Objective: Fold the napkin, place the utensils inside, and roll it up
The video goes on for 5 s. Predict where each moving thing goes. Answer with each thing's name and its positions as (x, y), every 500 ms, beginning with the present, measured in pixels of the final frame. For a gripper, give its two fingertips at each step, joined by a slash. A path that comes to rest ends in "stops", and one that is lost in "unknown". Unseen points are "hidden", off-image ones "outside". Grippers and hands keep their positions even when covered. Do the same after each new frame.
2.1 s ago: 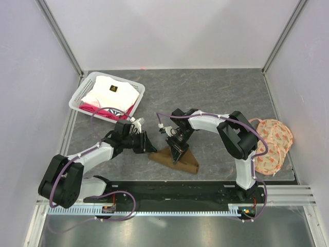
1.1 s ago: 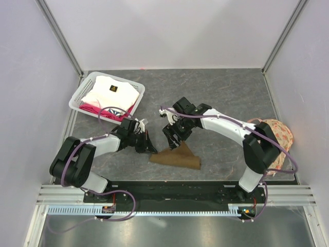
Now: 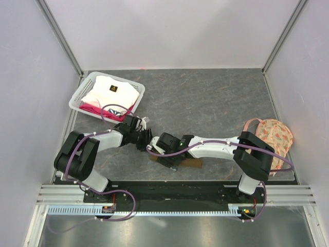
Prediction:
robot's left gripper: (156, 150)/(159, 149) (150, 143)/(158, 142) (146, 149)/(154, 148) (152, 151)/(158, 151) (156, 155)/(160, 154) (159, 155)/(159, 155) (160, 152)/(160, 152) (159, 151)/(159, 151) (157, 151)/(160, 150) (152, 150)/(158, 148) (153, 151)/(158, 150)
robot's right gripper: (172, 166)/(177, 155) (174, 164)/(176, 159) (175, 166)/(177, 163) (175, 166)/(177, 165) (175, 166)/(177, 165) (172, 161)/(179, 159) (174, 153)/(183, 144) (174, 165)/(180, 152) (177, 166)/(179, 161) (176, 167)/(178, 165) (175, 169)/(176, 168)

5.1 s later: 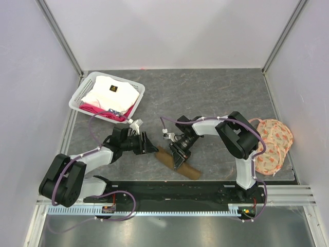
robot's left gripper: (154, 151)/(158, 150) (158, 151)/(159, 151) (159, 149)/(159, 149) (158, 148)/(158, 148) (159, 148)/(159, 148) (156, 147)/(160, 145) (153, 150)/(158, 148) (154, 147)/(159, 146) (159, 150)/(163, 149) (164, 147)/(164, 147) (164, 148)/(164, 148)
robot's right gripper: (175, 169)/(176, 168) (175, 168)/(176, 168) (174, 154)/(181, 147) (169, 165)/(175, 153) (172, 164)/(176, 155) (173, 160)/(176, 156) (174, 162)/(176, 159) (173, 163)/(174, 161) (173, 163)/(175, 162) (174, 159)/(179, 155) (168, 162)/(176, 150)

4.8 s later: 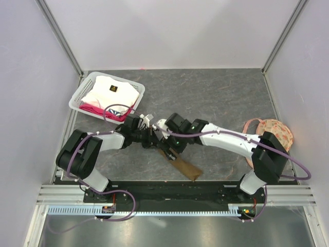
brown napkin: (180, 163) (180, 165) (179, 164) (180, 162) (179, 161) (179, 161) (181, 154) (187, 139) (195, 124) (206, 110) (207, 108)
robot's left gripper: (164, 147)/(164, 147) (163, 148)/(163, 148) (160, 147)/(165, 146) (157, 147)/(162, 146) (156, 149)/(161, 148) (154, 147)/(160, 146) (148, 138)/(155, 135) (143, 117)/(150, 116) (136, 113)/(144, 112) (133, 113)/(141, 111) (126, 104)/(137, 103)
robot's right gripper: (169, 158)/(176, 147) (171, 166)/(177, 156) (173, 164)/(176, 161) (174, 163)/(175, 161) (173, 158)/(176, 155) (170, 161)/(178, 153) (174, 164)/(181, 156) (181, 152)/(186, 148) (191, 120)/(195, 118) (202, 109)/(211, 106) (203, 88)/(217, 82)

